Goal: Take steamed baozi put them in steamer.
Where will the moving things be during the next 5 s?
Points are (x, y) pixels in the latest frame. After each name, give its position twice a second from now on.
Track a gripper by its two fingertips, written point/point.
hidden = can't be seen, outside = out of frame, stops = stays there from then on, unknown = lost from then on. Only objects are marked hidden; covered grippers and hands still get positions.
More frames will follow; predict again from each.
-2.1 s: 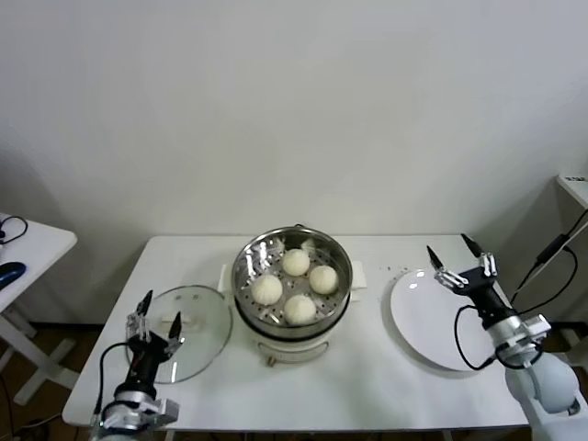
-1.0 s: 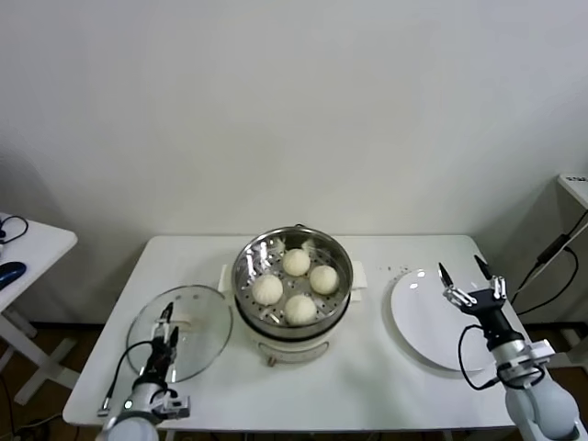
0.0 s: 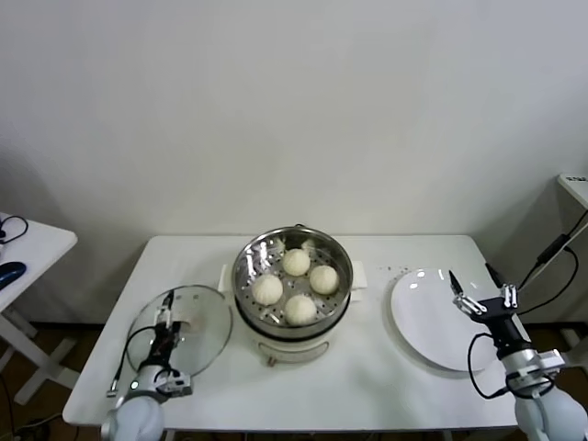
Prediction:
glass lid with white handle: (179, 333) (179, 332) (179, 332) (173, 332) (149, 322) (147, 295) (198, 280) (243, 274) (270, 274) (280, 274) (289, 275)
robot's left gripper: (170, 293)/(178, 315) (169, 291)/(177, 311) (174, 299)/(178, 307) (171, 302)/(172, 304) (145, 289)/(146, 291) (136, 261)/(138, 263) (183, 245)/(185, 247) (235, 237)/(236, 239) (264, 236)/(265, 239) (280, 239)/(280, 242) (288, 238)/(288, 240)
robot's right gripper: (493, 266)/(455, 271) (489, 269)/(451, 275) (486, 272)/(449, 278) (483, 270)/(447, 276) (480, 262)/(445, 269) (479, 258)/(444, 265) (479, 261)/(444, 268) (484, 267)/(449, 273) (477, 268)/(443, 273) (472, 271)/(439, 276) (473, 271)/(439, 276)

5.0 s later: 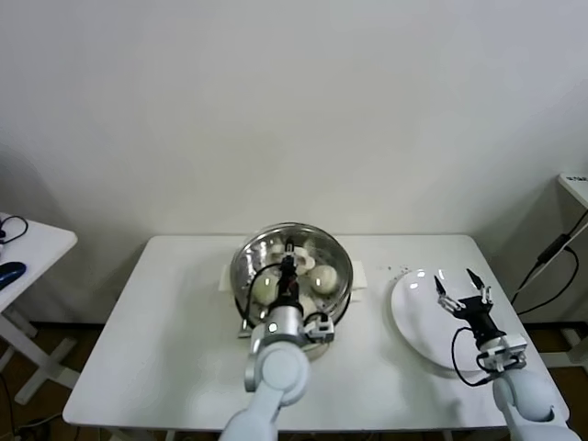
robot's left gripper: (288, 238)/(288, 240) (291, 237)/(291, 240) (291, 239)/(291, 241) (291, 240)/(291, 243) (292, 240)/(292, 243) (293, 241)/(293, 244) (294, 232)/(295, 248) (293, 227)/(297, 254) (290, 225)/(297, 253) (288, 231)/(296, 259) (278, 236)/(286, 265)

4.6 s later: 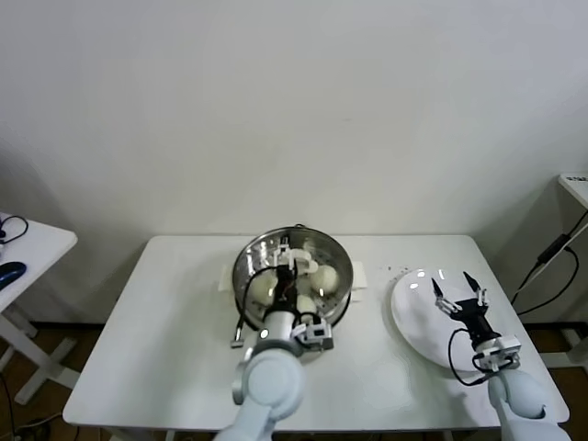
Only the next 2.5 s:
robot's left gripper: (286, 232)/(294, 260) (275, 237)/(283, 266) (236, 237)/(255, 265) (173, 254)/(213, 267) (122, 295)/(167, 294) (104, 313)/(150, 308)
robot's right gripper: (469, 274)/(436, 279) (467, 271)/(435, 277) (464, 267)/(432, 273) (459, 267)/(426, 273) (448, 277)/(415, 285) (442, 282)/(410, 289)

